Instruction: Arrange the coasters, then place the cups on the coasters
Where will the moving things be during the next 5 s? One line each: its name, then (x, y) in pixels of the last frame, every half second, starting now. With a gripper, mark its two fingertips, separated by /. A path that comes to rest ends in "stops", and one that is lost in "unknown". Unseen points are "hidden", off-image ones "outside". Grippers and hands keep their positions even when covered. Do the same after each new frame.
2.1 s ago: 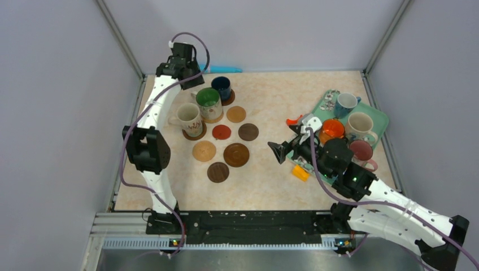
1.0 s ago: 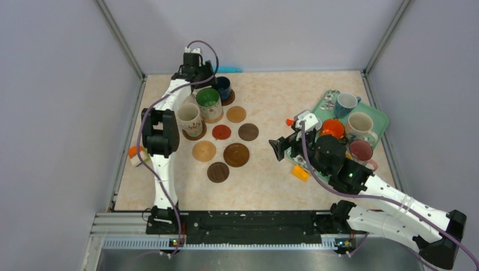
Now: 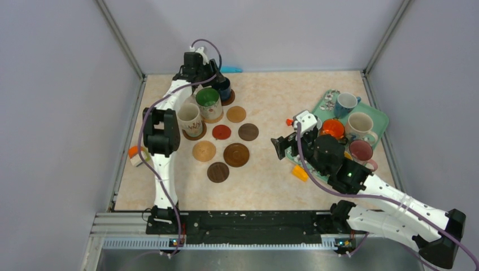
small grey-blue cup: (311, 128) (311, 128) (311, 128) (311, 128) (311, 128) hidden (311, 128) (311, 128) (309, 126) (291, 123) (258, 123)
robot's left gripper: (216, 82)/(224, 79) (219, 82)/(227, 80) (213, 79)/(223, 76) (203, 72)/(216, 67) (201, 100)/(220, 99) (186, 136)/(207, 136) (175, 138)/(198, 137) (177, 138)/(199, 138) (176, 138)/(198, 138) (173, 138)/(195, 138) (159, 139)/(183, 136)
robot's right gripper: (272, 138)/(294, 124) (272, 138)/(294, 124) (272, 138)/(294, 124) (272, 138)/(294, 127) (288, 134)/(310, 131) (301, 122)/(310, 121) (305, 120)/(312, 119) (304, 125)/(307, 124) (305, 124)/(306, 124) (292, 115)/(292, 115) (252, 121)/(252, 120)

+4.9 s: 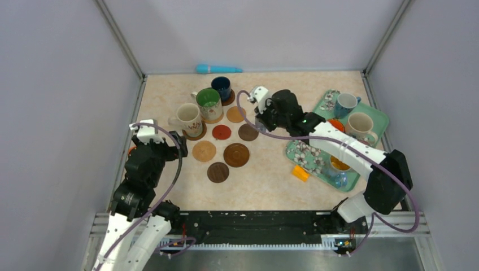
small grey-blue cup: (262, 122) (232, 130) (223, 126) stops
robot's left gripper: (162, 138)/(185, 136) (153, 140)/(177, 135) (152, 141)/(176, 136) (152, 142)/(175, 136) (151, 142)/(175, 136) (151, 142)/(174, 136) (151, 142)/(174, 136) (156, 140)/(179, 135) (166, 139)/(189, 136) stops
robot's right gripper: (259, 119)/(259, 119) (227, 130)/(227, 130) (219, 129)/(219, 129) (218, 130)/(218, 130) (219, 130)/(219, 130) (219, 131)/(219, 130) (216, 129)/(216, 121) (239, 112)/(245, 102) (299, 108)/(314, 105) (330, 99)/(343, 99) (334, 99)/(344, 98)

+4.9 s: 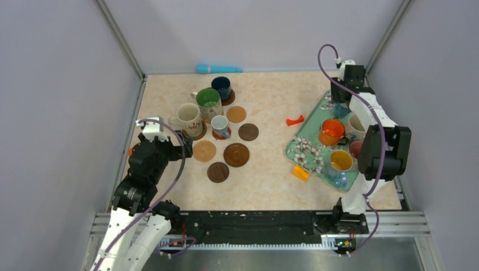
blue mug with white interior: (345, 105) (345, 105) (344, 105) (341, 97) (300, 94) (259, 100) (242, 102) (240, 104) stops
robot's right gripper: (335, 99)/(345, 98) (334, 102)/(340, 102) (337, 102)/(337, 102) (333, 93)/(334, 93) (292, 92)/(293, 92) (252, 100)/(252, 100) (235, 104)/(235, 103) (232, 105)/(232, 104) (231, 106)/(232, 106) (229, 108)/(229, 107) (227, 107)/(229, 105)

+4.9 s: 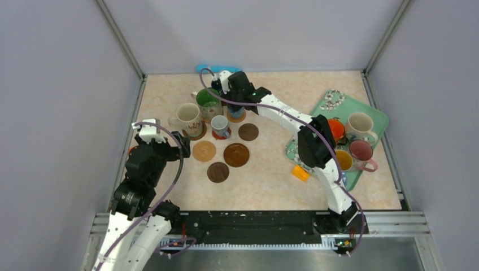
blue mug with yellow interior: (339, 166) (339, 166) (339, 166) (339, 166) (339, 166) (339, 166) (338, 165) (337, 161) (329, 153) (305, 140) (273, 147)
robot's right gripper: (228, 107)/(229, 106) (226, 106)/(229, 103) (225, 97)/(242, 86) (271, 104)/(294, 105) (331, 128)/(342, 137) (333, 150)/(342, 160) (334, 156)/(335, 157) (334, 151)/(335, 151) (328, 139)/(329, 139) (300, 130)/(300, 130) (264, 145)/(265, 145)

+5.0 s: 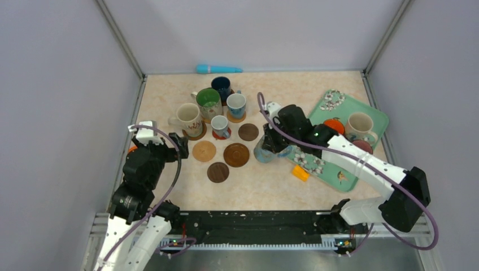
blue mug with yellow interior: (271, 147) (256, 141) (249, 132) (242, 141) (238, 148) stops
robot's right gripper: (263, 146)/(264, 145) (250, 142)/(250, 141) (242, 130)/(242, 130) (236, 141)/(237, 141) (230, 151)/(230, 150) (228, 150)/(228, 150) (228, 152)/(228, 151) (228, 153)/(229, 150) (221, 151)/(230, 140) (256, 129)/(279, 122) (328, 121)/(347, 130)

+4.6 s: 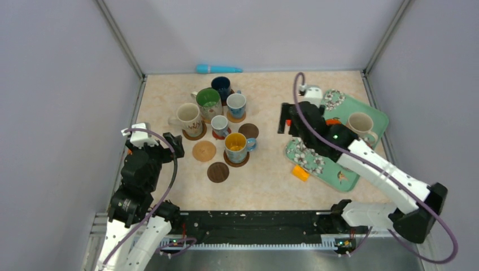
beige mug: (360, 127) hidden hidden (360, 127) (360, 127) (360, 127) (360, 127) (360, 128) (360, 128) (355, 117) (350, 106)
robot's right gripper: (281, 122)/(304, 122) (334, 123)/(354, 131) (341, 117)/(352, 118) (351, 120)/(360, 121) (350, 116)/(358, 116) (347, 110)/(356, 111) (346, 121)/(351, 122) (347, 121)/(350, 121) (351, 122)/(352, 122) (348, 109)/(349, 109) (339, 96)/(340, 96)

